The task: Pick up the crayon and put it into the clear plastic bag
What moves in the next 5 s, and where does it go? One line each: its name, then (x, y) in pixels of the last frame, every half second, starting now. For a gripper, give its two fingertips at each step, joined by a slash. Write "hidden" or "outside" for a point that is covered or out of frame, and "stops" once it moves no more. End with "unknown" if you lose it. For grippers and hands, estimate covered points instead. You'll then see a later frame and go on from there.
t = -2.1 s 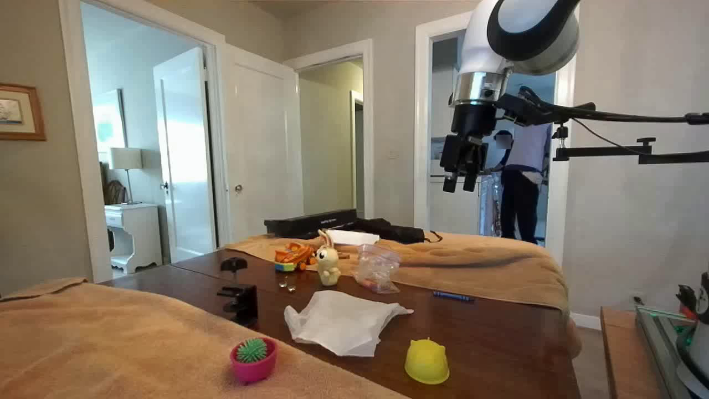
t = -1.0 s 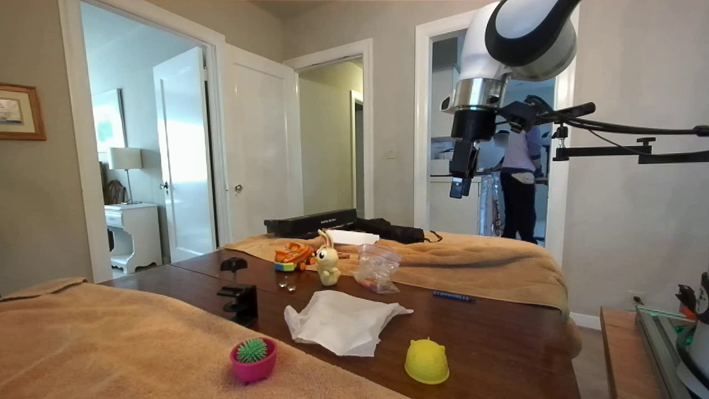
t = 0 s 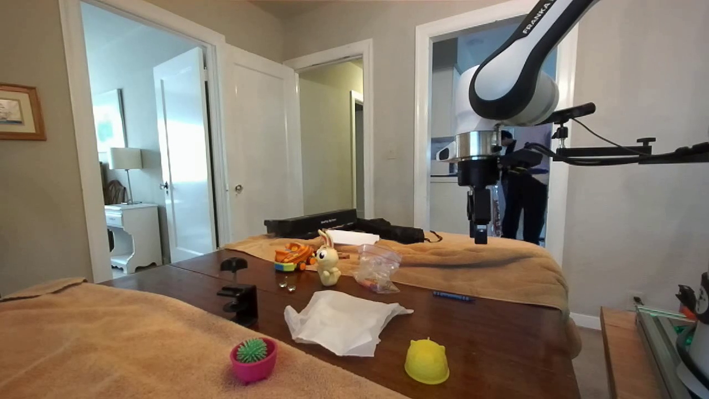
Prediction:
gripper: (475, 237)/(481, 244) (471, 249)/(476, 258) (462, 258)/(466, 270) (461, 273)/(462, 286) (462, 271)/(460, 284) (463, 272)/(457, 285) (461, 279)/(457, 295) (457, 283)/(452, 300) (459, 287)/(453, 302) stops

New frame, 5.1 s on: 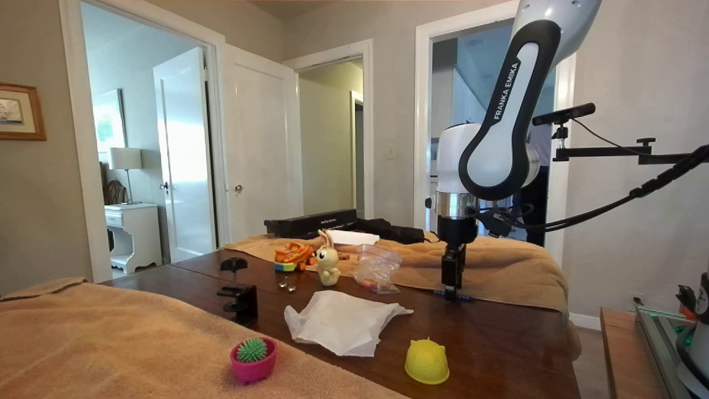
blue crayon: (452, 296) (452, 296) (452, 296) (452, 296) (452, 296) (452, 296) (452, 298) (452, 299) (450, 302) (447, 302) (442, 275)
gripper: (455, 288)/(450, 299) (450, 282)/(442, 298) (444, 285)/(436, 300) (448, 287)/(441, 303) (450, 291)/(442, 307) (450, 294)/(442, 310) (448, 295)/(441, 312) (449, 298)/(442, 311) (444, 302)/(441, 307) (442, 302)/(441, 304) (433, 279)/(432, 280)

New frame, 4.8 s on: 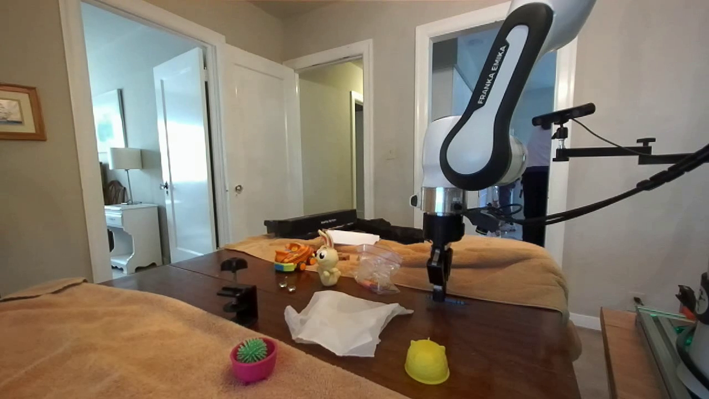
blue crayon: (445, 299) (437, 239) (430, 216) (414, 218) (398, 227) (385, 236) (377, 242) (373, 255) (372, 274) stops
gripper: (440, 299)/(439, 301) (428, 239)/(426, 239) (424, 213)/(422, 214) (410, 216)/(408, 216) (392, 227)/(390, 227) (380, 233)/(378, 233) (371, 239)/(369, 239) (366, 243)/(364, 243) (370, 241)/(359, 243) (377, 236)/(355, 238) (386, 239)/(362, 242)

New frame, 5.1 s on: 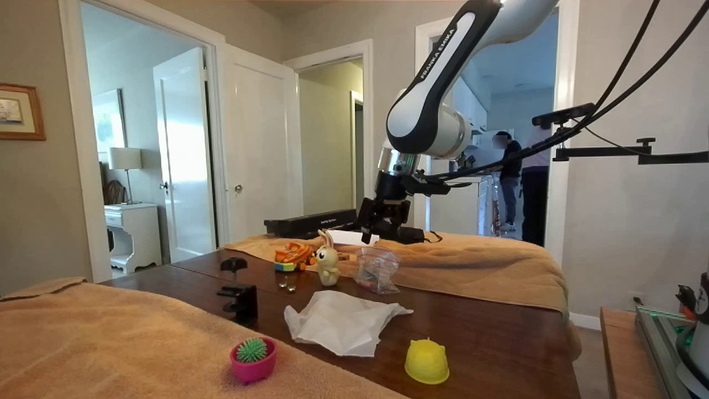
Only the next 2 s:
gripper: (390, 239)/(366, 243) (413, 218)/(390, 223) (421, 203)/(401, 211) (421, 192)/(401, 199) (423, 192)/(403, 198)

